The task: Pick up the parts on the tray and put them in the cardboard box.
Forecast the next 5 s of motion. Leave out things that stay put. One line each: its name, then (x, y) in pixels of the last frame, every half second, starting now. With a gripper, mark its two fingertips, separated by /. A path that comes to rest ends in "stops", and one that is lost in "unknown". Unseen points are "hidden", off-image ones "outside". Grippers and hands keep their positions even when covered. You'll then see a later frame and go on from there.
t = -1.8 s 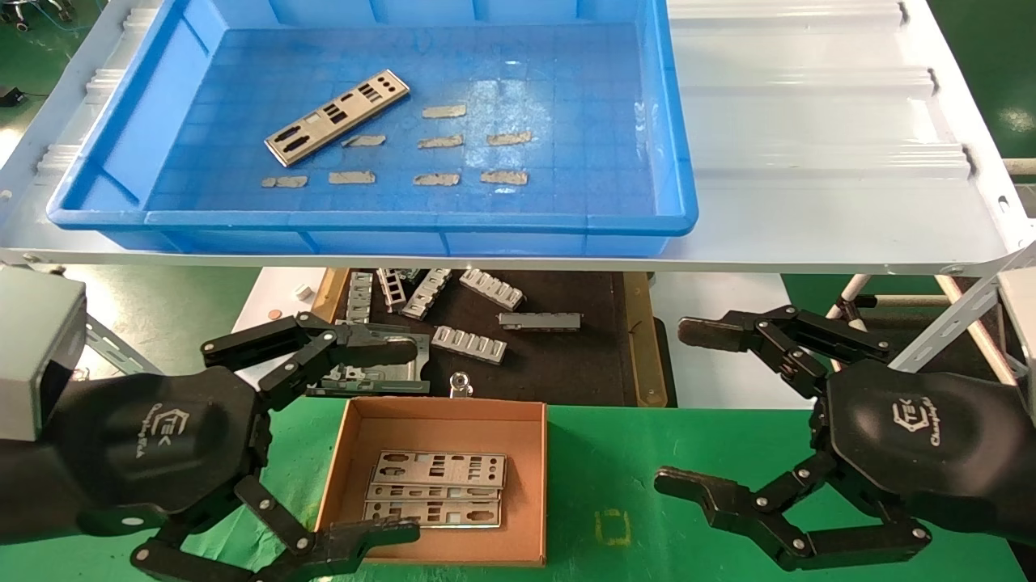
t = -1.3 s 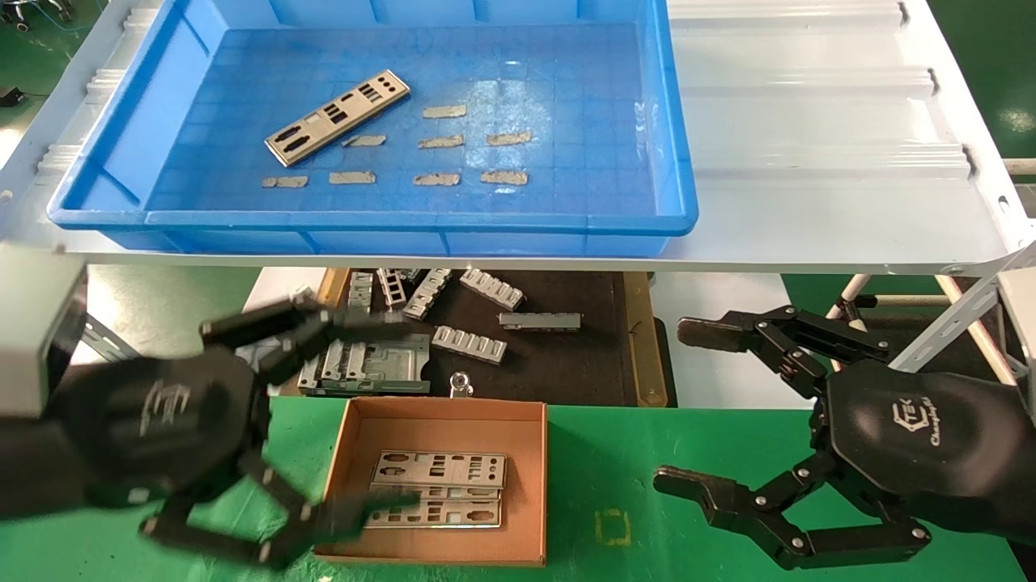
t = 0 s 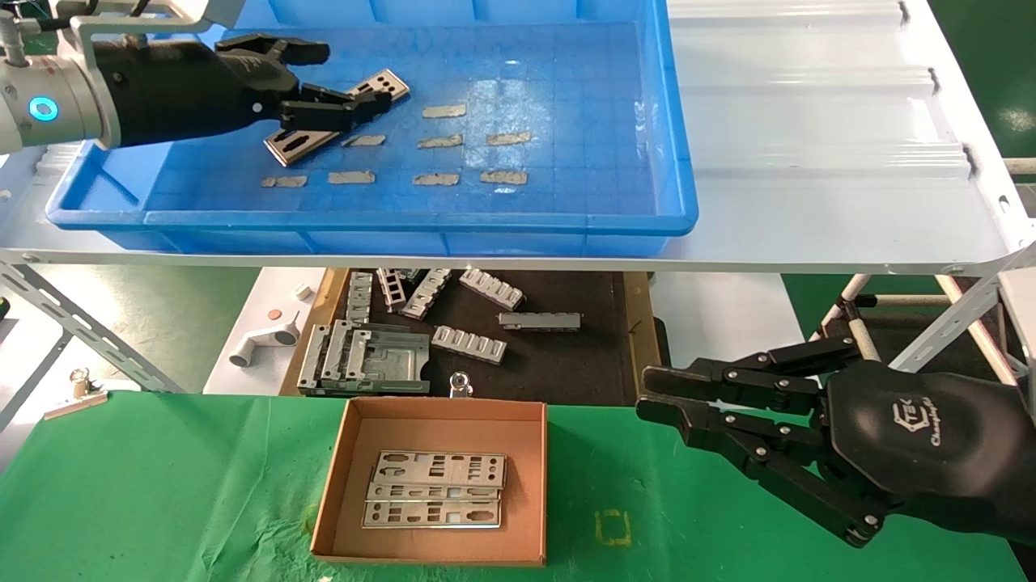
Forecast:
left gripper: (327, 52)/(390, 100) (334, 66)/(393, 115) (341, 80)/(396, 129) (346, 88)/(394, 130) (350, 85)/(382, 112) (355, 82)/(371, 94) (349, 74)/(365, 82) (332, 64)/(356, 77) (321, 70)/(367, 95) (314, 78)/(373, 113) (316, 82)/(372, 115)

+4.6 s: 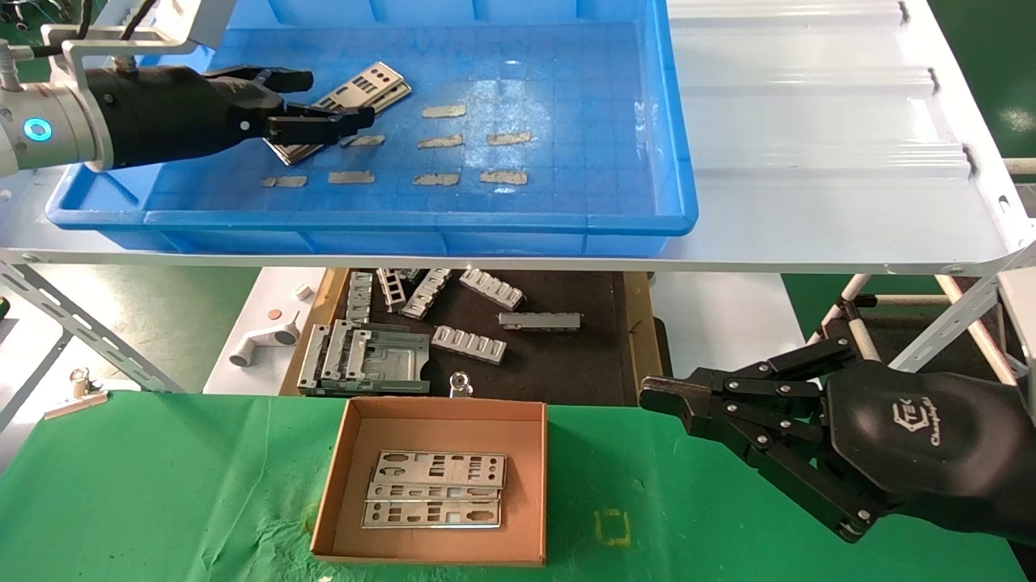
silver metal I/O shield plate: (333, 112) (334, 112) (335, 109) (335, 104) (335, 85) (355, 86) (382, 199) (402, 393) (434, 481) (445, 472) (440, 470)
left gripper: (312, 79)/(374, 116) (318, 82)/(372, 114) (324, 83)/(370, 110) (333, 80)/(370, 102) (337, 58)/(368, 82) (361, 54)/(384, 97) (387, 162)/(393, 228) (410, 358)/(406, 423) (456, 458)/(454, 509) (461, 453)/(455, 501) (456, 445)/(450, 496)

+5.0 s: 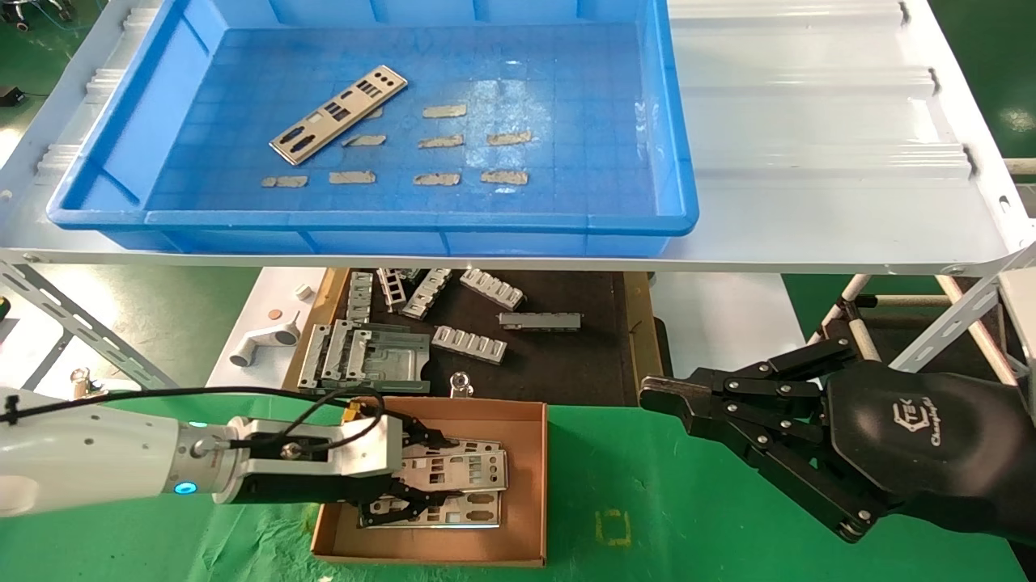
left gripper: (456, 445)/(450, 496) (456, 422)/(448, 511) (450, 388)/(473, 493) (441, 361)/(461, 492) (432, 341)/(447, 496) (420, 347)/(427, 522) (413, 350)/(416, 535) stops
right gripper: (641, 390)/(639, 398) (641, 390)/(639, 398) (644, 373)/(636, 414) (660, 352)/(644, 445) (674, 334)/(651, 472) (678, 331)/(654, 477) stops

